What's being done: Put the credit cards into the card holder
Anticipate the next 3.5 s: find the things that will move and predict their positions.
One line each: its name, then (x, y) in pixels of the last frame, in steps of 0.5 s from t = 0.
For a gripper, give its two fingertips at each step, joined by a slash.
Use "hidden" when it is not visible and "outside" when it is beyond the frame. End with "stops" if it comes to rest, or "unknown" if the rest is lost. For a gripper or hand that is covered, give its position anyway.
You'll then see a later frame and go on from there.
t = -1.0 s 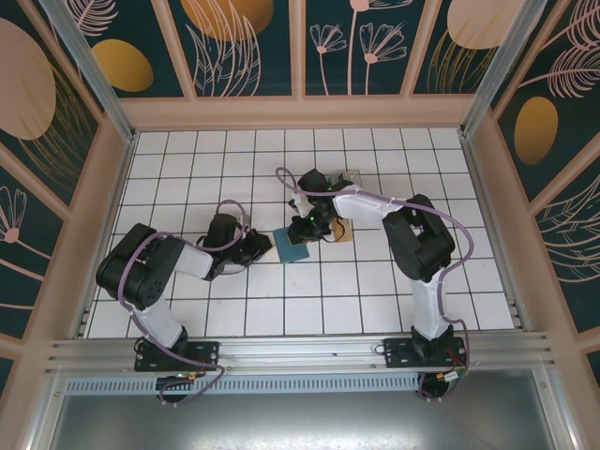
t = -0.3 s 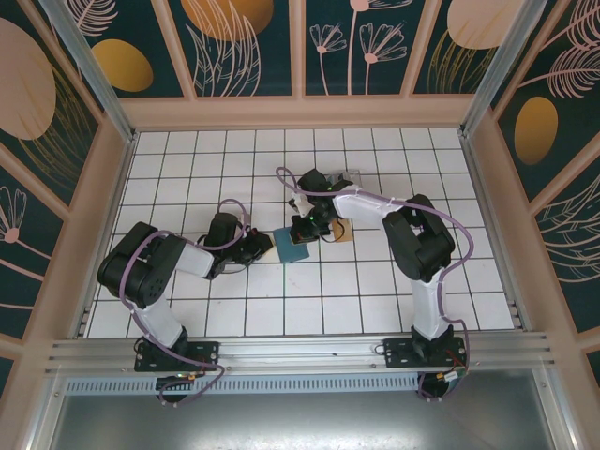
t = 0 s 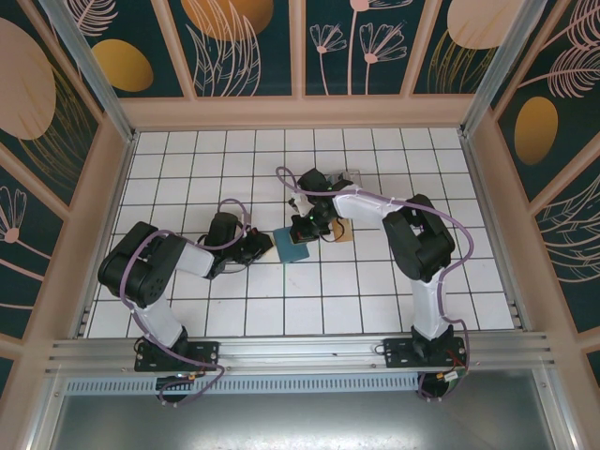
robot's left gripper: (274, 244)/(274, 244) (274, 244)/(275, 244) (274, 244)/(275, 244) (274, 244)/(275, 244) (270, 237)/(273, 235) (195, 188)/(223, 177) (169, 219)/(205, 218) (168, 203)/(201, 202)
robot's right gripper: (295, 242)/(295, 242) (293, 241)/(293, 241) (292, 243)/(293, 243) (292, 244)/(292, 244) (289, 244)/(293, 243) (304, 199)/(335, 189) (404, 206)/(440, 211) (416, 210)/(448, 219)

